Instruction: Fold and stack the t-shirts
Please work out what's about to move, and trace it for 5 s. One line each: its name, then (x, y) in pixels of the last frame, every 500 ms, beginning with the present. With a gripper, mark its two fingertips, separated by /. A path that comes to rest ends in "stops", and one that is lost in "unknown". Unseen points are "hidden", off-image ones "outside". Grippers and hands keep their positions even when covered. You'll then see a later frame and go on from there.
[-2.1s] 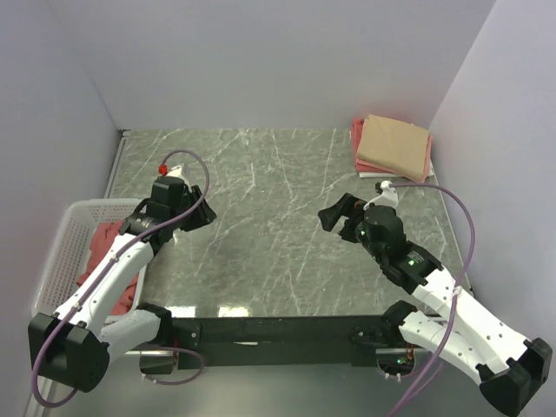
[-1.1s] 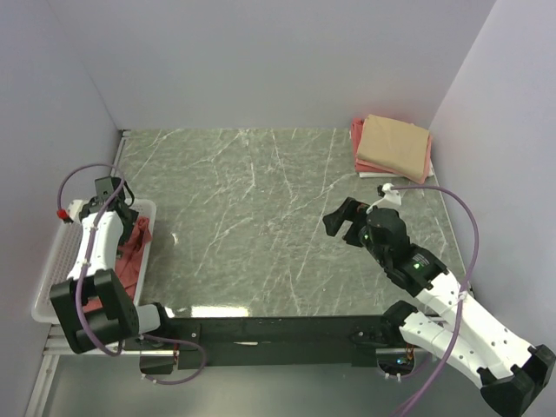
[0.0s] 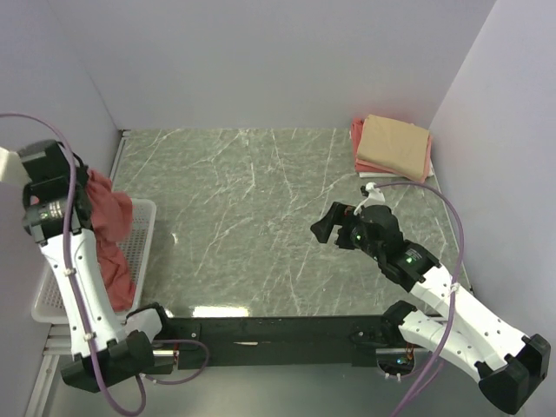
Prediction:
red t-shirt: (104, 235) (156, 125) (261, 174) (282, 184) (288, 189) (289, 188) (293, 187) (296, 188) (293, 191) (289, 196) (281, 211)
robot's left gripper: (73, 172)/(73, 172) (144, 67)/(144, 67) (256, 118)/(256, 118) (268, 180)/(282, 175) (220, 198)/(230, 191) (231, 202)/(239, 196) (265, 229)/(275, 225) (278, 215)/(278, 215) (209, 152)/(209, 152) (198, 225)/(205, 219) (196, 244)/(203, 234)
robot's right gripper: (312, 226)/(337, 230) (314, 211)/(338, 215) (318, 210)/(343, 214) (296, 227)/(319, 226) (266, 207)/(285, 204) (282, 212)/(282, 212) (336, 174)/(336, 174) (362, 163)/(362, 163) (386, 130)/(386, 130) (387, 189)/(387, 189) (376, 214)/(376, 214)

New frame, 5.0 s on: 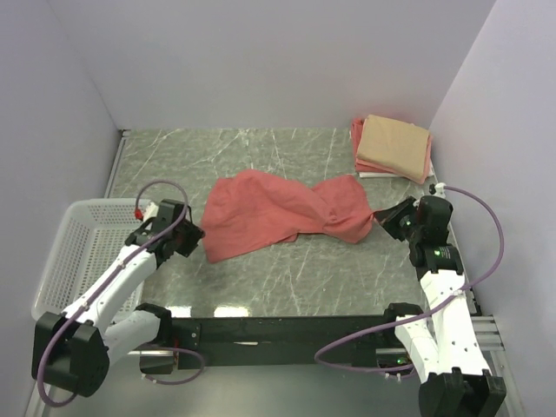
red t-shirt: (281, 211) (281, 211) (282, 211) (284, 210) (278, 189) (274, 184) (282, 179) (271, 120) (271, 127) (264, 193) (261, 201)
robot's left gripper: (196, 244)/(203, 234) (206, 266)/(215, 252) (210, 262)/(218, 251) (211, 249)/(211, 249) (168, 145)/(168, 145) (95, 101)/(95, 101) (163, 74)/(163, 74) (132, 16)/(132, 16) (163, 144)/(163, 144) (170, 228)/(170, 228) (167, 235)/(167, 235)
robot's right gripper: (376, 214)/(376, 214) (374, 210)/(374, 210) (372, 209)/(372, 209) (370, 208)/(370, 208) (392, 155)/(392, 155) (466, 119)/(466, 119) (413, 59)/(413, 59) (403, 10)/(403, 10) (373, 159)/(373, 159) (356, 250)/(356, 250) (357, 247)/(357, 247)

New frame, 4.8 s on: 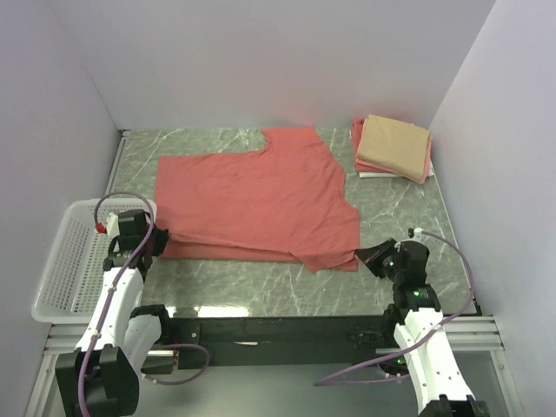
white perforated laundry basket: (94, 260) (94, 260) (94, 260) (94, 260) (93, 260) (91, 259) (90, 259) (90, 259) (90, 259) (88, 260) (82, 255)
robot's left gripper: (167, 234)/(167, 234) (169, 231)/(169, 231) (168, 224)/(168, 224) (167, 222)/(167, 222) (168, 221)/(168, 221) (165, 221)/(165, 221) (165, 221)/(165, 221) (164, 221)/(164, 221) (164, 221)/(164, 221) (162, 222)/(165, 204) (168, 225)/(173, 208)
robot's right gripper: (357, 252)/(357, 252) (347, 230)/(347, 230) (344, 205)/(344, 205) (339, 197)/(339, 197) (338, 194)/(338, 194) (336, 193)/(336, 193) (333, 188)/(333, 188) (331, 185)/(331, 185) (330, 181)/(330, 181) (326, 177)/(331, 181) (320, 183)/(331, 191)

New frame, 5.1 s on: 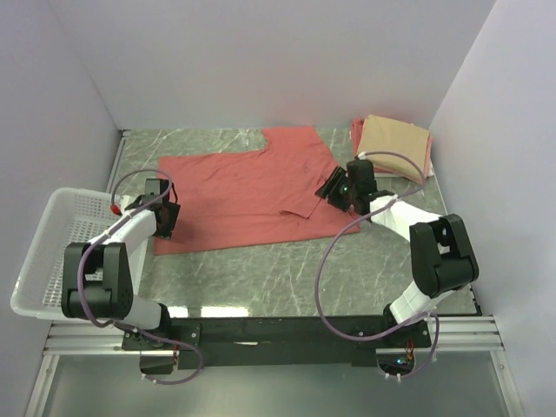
white perforated laundry basket: (80, 254) (81, 253) (82, 255) (85, 255) (92, 257) stops
robot's left gripper: (168, 231)/(173, 215) (165, 237)/(172, 219) (159, 225)/(168, 206) (157, 217)/(166, 198) (154, 208)/(163, 189) (153, 202)/(163, 183) (158, 196)/(170, 178) (193, 191)/(209, 177) (210, 197)/(226, 186) stops
robot's right gripper: (316, 193)/(327, 200) (310, 203)/(322, 210) (310, 205)/(321, 211) (308, 208)/(319, 214) (304, 212)/(314, 218) (300, 212)/(302, 213) (295, 196)/(298, 197) (303, 207)/(312, 212) (298, 207)/(310, 213) (294, 203)/(305, 208) (285, 189)/(295, 194)

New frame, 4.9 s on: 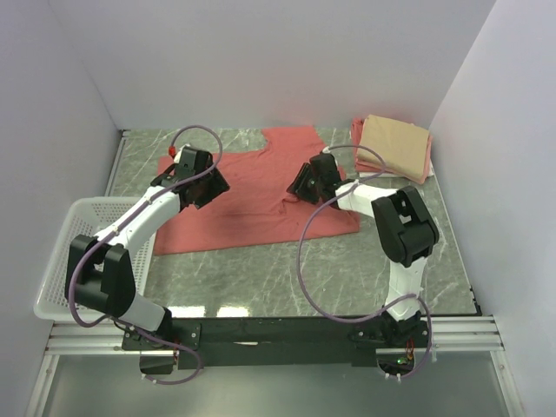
red t-shirt: (257, 193) (257, 193) (257, 193) (257, 193) (257, 193) (270, 198) (282, 205) (286, 210) stops
robot's left gripper: (212, 199)/(227, 188) (211, 200)/(228, 189) (208, 215)/(223, 203) (205, 226)/(220, 212) (202, 232)/(216, 217) (202, 235)/(216, 219) (210, 252)/(220, 237) (194, 264)/(202, 248) (189, 238)/(199, 224) (187, 222)/(192, 217) (190, 224)/(198, 217)
robot's right gripper: (288, 190)/(298, 196) (273, 174)/(286, 181) (320, 190)/(332, 198) (349, 231)/(359, 240) (348, 226)/(356, 234) (366, 229)/(366, 229) (385, 242)/(385, 242) (386, 255)/(386, 255) (377, 252)/(386, 264) (345, 214)/(357, 221) (331, 214)/(343, 219)

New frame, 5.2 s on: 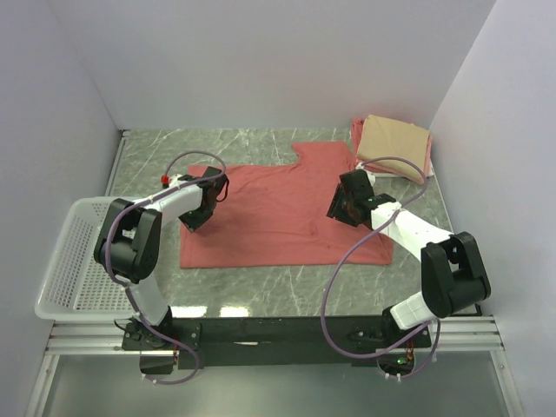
robot's left gripper: (189, 229)/(197, 222) (190, 229)/(196, 224) (191, 231)/(195, 228) (193, 229)/(193, 229) (192, 229)/(192, 229) (192, 230)/(192, 230) (192, 230)/(192, 230) (191, 230)/(191, 230) (190, 232)/(190, 232) (187, 234)/(187, 234) (183, 233)/(183, 233)
robot's right gripper: (329, 214)/(341, 219) (327, 214)/(339, 218) (324, 218)/(336, 222) (319, 215)/(331, 218) (310, 215)/(321, 217) (312, 210)/(322, 212) (315, 211)/(317, 211) (321, 205)/(321, 205) (324, 200)/(324, 200) (325, 197)/(325, 197) (324, 195)/(324, 195)

